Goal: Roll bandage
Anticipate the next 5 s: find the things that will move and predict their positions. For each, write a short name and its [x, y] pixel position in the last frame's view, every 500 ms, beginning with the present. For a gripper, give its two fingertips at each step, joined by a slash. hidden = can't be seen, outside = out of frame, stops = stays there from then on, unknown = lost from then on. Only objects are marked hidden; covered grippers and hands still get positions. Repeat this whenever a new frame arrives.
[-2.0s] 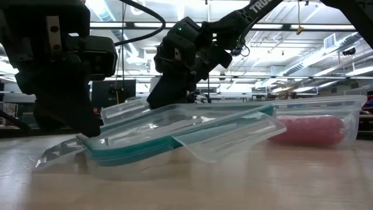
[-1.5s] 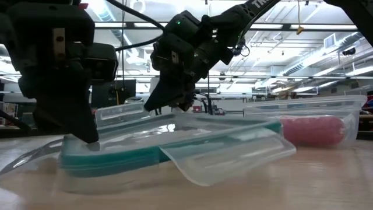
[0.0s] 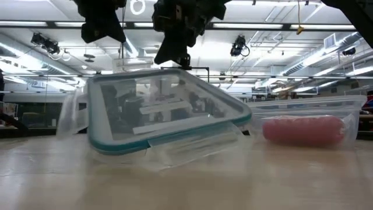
clear lid with teal rim: [160, 110] [161, 98] [162, 89] [161, 87] [161, 85] [159, 68] [156, 52] [154, 53] [154, 54] [145, 60] [132, 55]
clear plastic container: [304, 121] [304, 121] [304, 121] [304, 121] [304, 121] [304, 121] [304, 121] [304, 121] [295, 121] [252, 121] [239, 121]
pink bandage roll: [303, 131] [303, 131] [303, 131] [303, 131] [303, 131] [303, 131] [303, 131] [303, 131] [294, 130] [246, 130] [235, 130]
robot's left gripper: [125, 42]/[126, 42] [126, 40]/[126, 29] [126, 38]/[124, 27] [126, 36]/[125, 32] [126, 34]/[126, 33] [134, 11]/[134, 11] outside outside outside outside outside
robot's right gripper: [158, 61]/[158, 61] [160, 39]/[160, 39] [156, 22]/[156, 22] [155, 20]/[155, 20] [155, 18]/[156, 21] [208, 26]/[210, 32] [247, 59]/[248, 63] [268, 90]/[270, 92] [289, 113]/[290, 113] [240, 122]/[240, 122] [224, 99]/[224, 99]

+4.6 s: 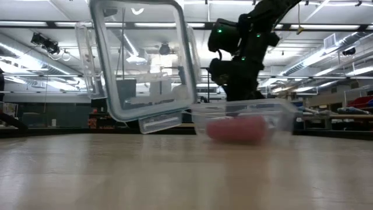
clear lid with teal rim: [143, 61] [129, 54] [128, 42] [125, 40] [125, 41] [125, 43] [124, 41] [121, 39] [121, 37] [123, 37] [123, 30]
clear plastic container: [244, 121] [238, 121] [238, 121] [238, 121] [238, 121] [238, 121] [248, 121] [264, 121] [268, 121] [260, 121] [257, 121]
pink bandage roll: [237, 130] [234, 130] [234, 130] [234, 130] [234, 130] [234, 130] [244, 130] [271, 131] [277, 131] [264, 131] [256, 131]
robot's right gripper: [229, 121]/[229, 121] [230, 96]/[230, 96] [239, 101]/[240, 101] [237, 106]/[240, 108] [267, 106]/[271, 109] [261, 117]/[264, 119] [258, 124]/[257, 125] [250, 125]/[245, 124] [246, 128]/[243, 128] [233, 126]/[233, 127] [228, 123]/[228, 124]

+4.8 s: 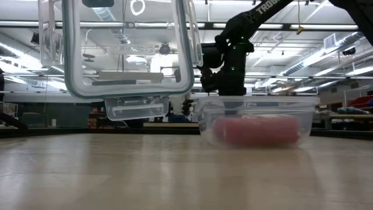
clear lid with teal rim: [125, 36] [121, 21] [162, 21] [214, 25] [231, 41] [248, 57] [254, 65] [246, 58] [246, 55] [251, 55] [256, 54]
clear plastic container: [256, 121] [258, 121] [258, 121] [258, 121] [259, 121] [260, 121] [259, 121] [255, 121] [251, 122] [246, 122] [241, 123]
pink bandage roll: [256, 131] [255, 131] [255, 131] [255, 131] [258, 131] [260, 131] [259, 131] [254, 130] [249, 130] [245, 129] [240, 129]
robot's left gripper: outside outside outside outside outside [194, 12]/[194, 12] [204, 37]/[204, 36] [196, 19]/[196, 19] [195, 22]/[195, 22] [200, 9]/[200, 9] [212, 11]/[212, 11]
robot's right gripper: [228, 123]/[229, 124] [225, 112]/[225, 114] [231, 64]/[232, 68] [255, 12]/[256, 18] outside/[262, 3] outside [275, 32]/[280, 35] [303, 47]/[308, 49] [305, 91]/[310, 92] [290, 102]/[293, 103] [275, 102]/[276, 103]

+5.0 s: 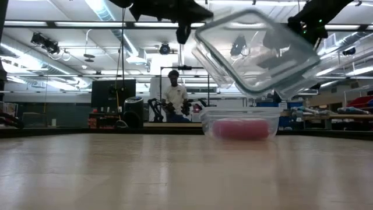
clear lid with teal rim: [256, 54] [240, 57] [228, 43] [224, 36] [221, 22] [208, 28] [196, 30] [194, 19] [200, 12] [209, 8] [209, 9]
clear plastic container: [241, 123] [236, 122] [224, 119] [212, 122] [202, 121] stops
pink bandage roll: [240, 129] [239, 128] [232, 127] [220, 130] [205, 130] stops
robot's left gripper: [212, 11]/[212, 11] [211, 10]/[211, 10] outside outside outside outside outside outside outside outside outside
robot's right gripper: [275, 102]/[276, 103] [256, 112]/[257, 113] [239, 115]/[240, 116] [240, 110]/[240, 110] [244, 103]/[244, 103] [242, 71]/[243, 73] [239, 31]/[239, 39] outside/[228, 5] outside outside outside

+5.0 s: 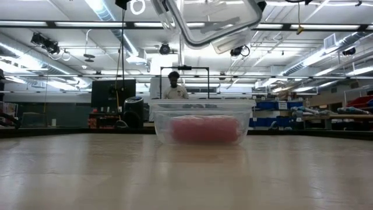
clear lid with teal rim: [209, 9] [213, 4] [194, 10] [207, 15] [220, 19] [221, 29] [205, 44] [188, 60] [191, 74] [198, 86] [214, 97]
clear plastic container: [202, 121] [202, 121] [202, 121] [202, 121] [202, 121] [202, 121] [202, 121] [202, 121] [204, 121] [205, 121] [214, 121]
pink bandage roll: [205, 130] [205, 130] [205, 130] [205, 130] [205, 130] [205, 130] [205, 130] [205, 130] [206, 130] [207, 130] [214, 130]
robot's left gripper: outside outside outside outside [180, 20]/[180, 5] [166, 6]/outside [161, 12]/[163, 6] [174, 2]/outside [168, 18]/[169, 9] stops
robot's right gripper: outside outside outside outside outside [242, 6]/[243, 8] [228, 18]/[228, 20] [210, 32]/[211, 34] [218, 45]/[219, 47] [231, 69]/[232, 71] [241, 88]/[243, 90]

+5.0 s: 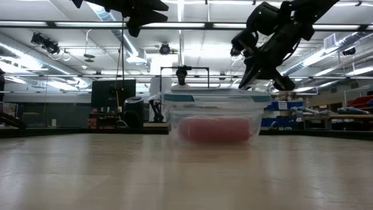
clear lid with teal rim: [214, 97] [211, 96] [208, 97] [206, 97] [206, 97] [206, 97] [202, 98] [197, 99] [193, 100] [189, 100] [189, 100]
clear plastic container: [214, 121] [210, 121] [207, 121] [205, 121] [205, 121] [205, 121] [203, 121] [198, 121] [194, 121] [191, 121] [191, 121]
pink bandage roll: [214, 130] [212, 130] [211, 130] [210, 130] [210, 130] [210, 130] [208, 130] [206, 130] stops
robot's left gripper: [168, 19]/[169, 10] [169, 17]/[169, 7] [168, 33]/[168, 23] [154, 59]/[156, 51] [154, 71]/[159, 63] [154, 75]/[159, 68] [155, 74]/[159, 65] [155, 71]/[159, 60] [159, 66]/[161, 56] [161, 84]/[163, 75] [155, 108]/[158, 102]
robot's right gripper: [241, 88]/[243, 90] [237, 96]/[241, 99] [230, 99]/[234, 102] [229, 75]/[231, 80] [259, 48]/[259, 54] [281, 73]/[281, 76] [270, 106]/[271, 108] [264, 110]/[264, 110] [248, 103]/[249, 104] [233, 73]/[233, 75] [228, 106]/[228, 107]

